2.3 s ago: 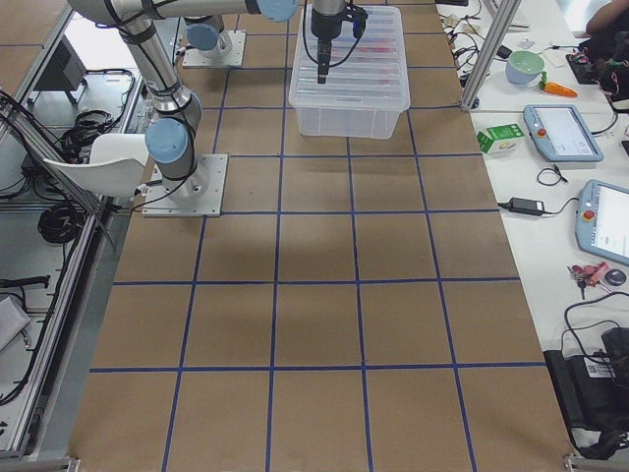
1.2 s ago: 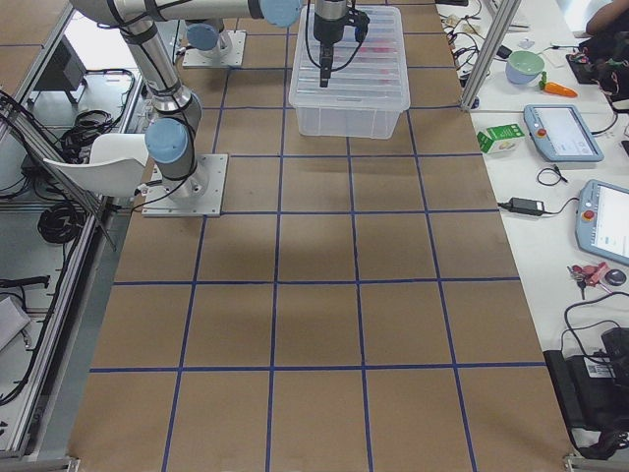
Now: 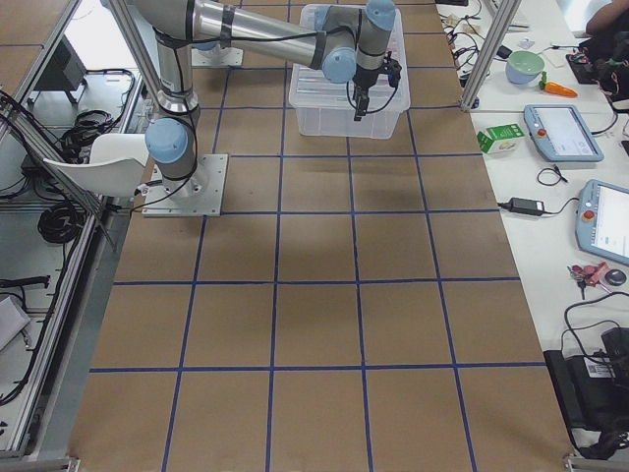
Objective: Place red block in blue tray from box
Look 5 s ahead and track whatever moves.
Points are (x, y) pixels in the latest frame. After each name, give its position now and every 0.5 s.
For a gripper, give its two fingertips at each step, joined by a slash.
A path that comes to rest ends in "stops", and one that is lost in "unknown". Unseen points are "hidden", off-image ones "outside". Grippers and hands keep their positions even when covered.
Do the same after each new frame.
clear plastic box lid: (350, 56) (350, 56) (350, 59) (350, 63) (351, 68) (351, 74) (351, 80) (351, 86) (351, 89) stops
robot's right gripper: (355, 100)/(356, 120) (356, 105)/(358, 124) (357, 108)/(359, 128) (359, 114)/(360, 133) (362, 119)/(364, 139) (362, 129)/(366, 149) (363, 136)/(367, 156) (363, 144)/(368, 166) (363, 148)/(369, 169) (363, 147)/(368, 169) (357, 121)/(360, 143)

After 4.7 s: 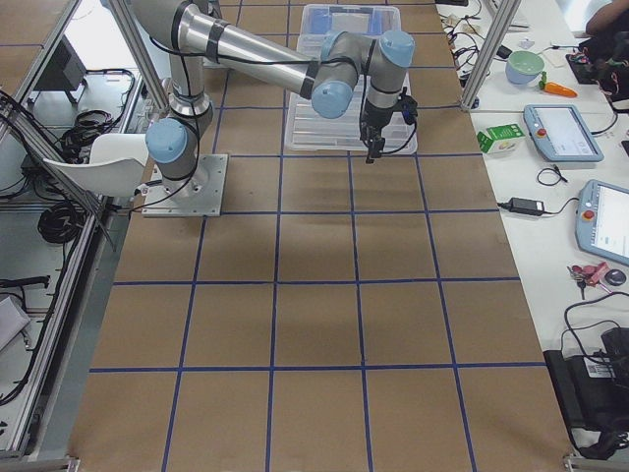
robot's left gripper: outside outside outside/(330, 3) (334, 10)/(336, 23) (334, 26)/(336, 39) (334, 32)/(336, 45) (331, 34)/(334, 47) (331, 37)/(333, 49) (329, 39)/(332, 51) (329, 43)/(331, 55) (328, 47)/(331, 59)
robot's right gripper: (364, 141)/(369, 162) (352, 108)/(352, 130) (344, 89)/(342, 111) (340, 91)/(339, 113) (338, 94)/(337, 116) stops

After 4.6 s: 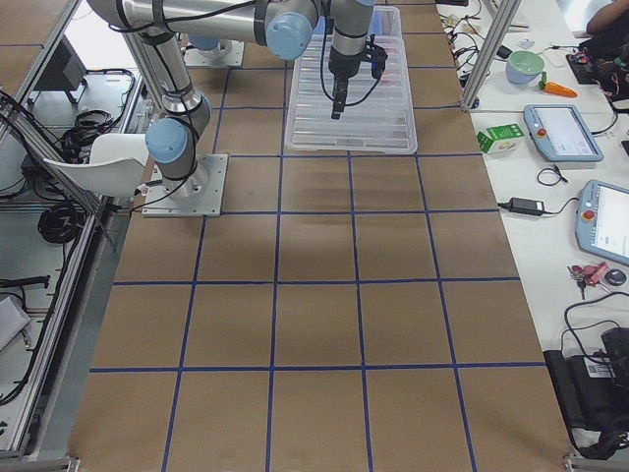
robot's left gripper: (328, 44)/(331, 56) (328, 47)/(331, 59) (329, 53)/(330, 59) (332, 46)/(333, 50) (335, 21)/(336, 26) outside outside (343, 2)/(343, 5) (341, 14)/(340, 18) (340, 11)/(340, 17) outside
robot's right gripper: (336, 97)/(335, 118) (337, 96)/(335, 118) (337, 97)/(336, 118) (338, 97)/(337, 119) (338, 98)/(337, 120) (338, 102)/(336, 124) (347, 129)/(344, 152) (356, 151)/(355, 175) (356, 156)/(355, 179) (352, 154)/(352, 177) (353, 144)/(355, 166)

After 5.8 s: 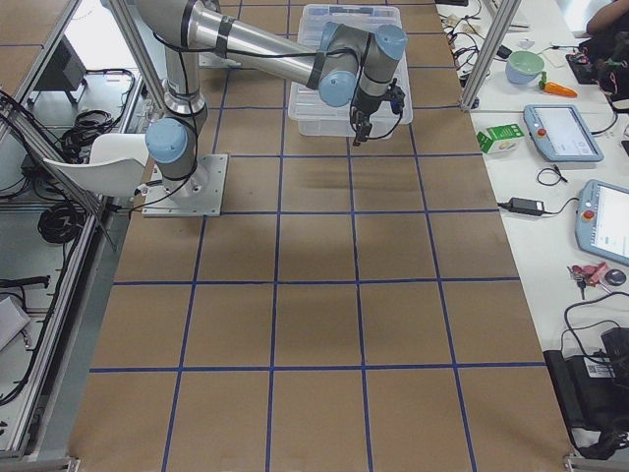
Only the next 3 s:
robot's right gripper: (353, 124)/(355, 145) (353, 117)/(354, 137) (353, 112)/(354, 132) (353, 111)/(354, 131) (358, 98)/(359, 118) (341, 76)/(341, 96) (332, 68)/(331, 87)

